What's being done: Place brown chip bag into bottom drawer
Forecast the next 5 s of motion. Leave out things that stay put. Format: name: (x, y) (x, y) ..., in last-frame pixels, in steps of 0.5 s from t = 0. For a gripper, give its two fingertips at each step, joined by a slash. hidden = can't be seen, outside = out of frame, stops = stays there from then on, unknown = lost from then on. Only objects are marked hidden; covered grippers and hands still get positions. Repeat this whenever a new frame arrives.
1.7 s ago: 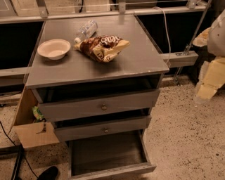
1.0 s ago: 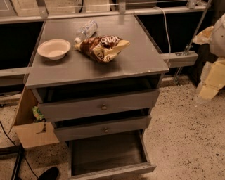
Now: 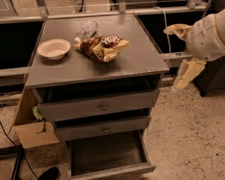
robot gripper: (164, 31)/(174, 90) (165, 31)/(175, 91) (158, 28)/(169, 88) (147, 24)/(159, 82) (136, 20)/(149, 77) (129, 18)/(143, 73) (123, 18)/(138, 70) (117, 20)/(131, 69) (112, 24)/(126, 68) (107, 28)/(120, 67) (105, 34)/(115, 63)

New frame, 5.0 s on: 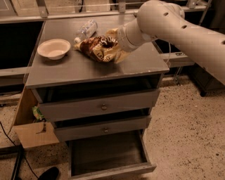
brown chip bag: (101, 48) (100, 47) (99, 46) (98, 45) (99, 44) (102, 44) (110, 46) (119, 50) (126, 55) (123, 60) (125, 70)
robot gripper: (105, 34)/(115, 63) (105, 40)/(111, 56) (106, 44)/(109, 52) (107, 46)/(108, 50) (107, 42)/(109, 46) (109, 37)/(111, 41) (117, 34)/(119, 38) (127, 34)/(129, 39) (138, 36)/(140, 41) (136, 39)/(138, 44) (139, 48)/(141, 54)

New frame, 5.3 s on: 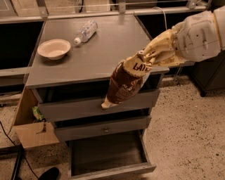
brown chip bag: (128, 79) (126, 95) (123, 107) (121, 118) (119, 127) (117, 129) (116, 131) (116, 136) (116, 139) (115, 142) (115, 144)
robot gripper: (143, 55)/(145, 62) (140, 76)/(142, 82) (137, 90)/(139, 96) (134, 104)/(135, 109) (131, 115)/(133, 120) (128, 118)/(130, 123) (127, 121)/(129, 126) (126, 126)/(128, 130) (124, 130)/(126, 134) (122, 133)/(124, 137) (122, 135)/(123, 139)

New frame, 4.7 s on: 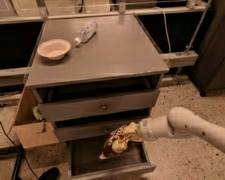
brown chip bag: (116, 142) (115, 144) (115, 147) (114, 148) (112, 149) (108, 151) (104, 152) (100, 154) (97, 154) (98, 151) (99, 148)
robot gripper: (122, 134)/(124, 138) (122, 136)/(123, 140) (121, 138)/(122, 142) (120, 140)/(121, 144) (117, 142)/(118, 145) (113, 143)/(114, 146) (109, 144)/(111, 147) (105, 145)/(107, 148) (101, 147)/(103, 149) (102, 145)/(103, 148) (103, 143)/(104, 146)

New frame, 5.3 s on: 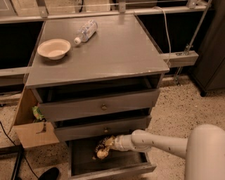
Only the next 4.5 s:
brown chip bag: (102, 148) (105, 150) (108, 152) (108, 152) (108, 153) (109, 154) stops
robot gripper: (105, 143)/(107, 146) (110, 145)/(111, 147) (114, 146)/(115, 149) (115, 147)/(116, 150) (116, 149)/(117, 151) (117, 150)/(118, 152) (117, 150)/(118, 152) (117, 150)/(118, 152) (113, 149)/(120, 157) (109, 147)/(121, 162)

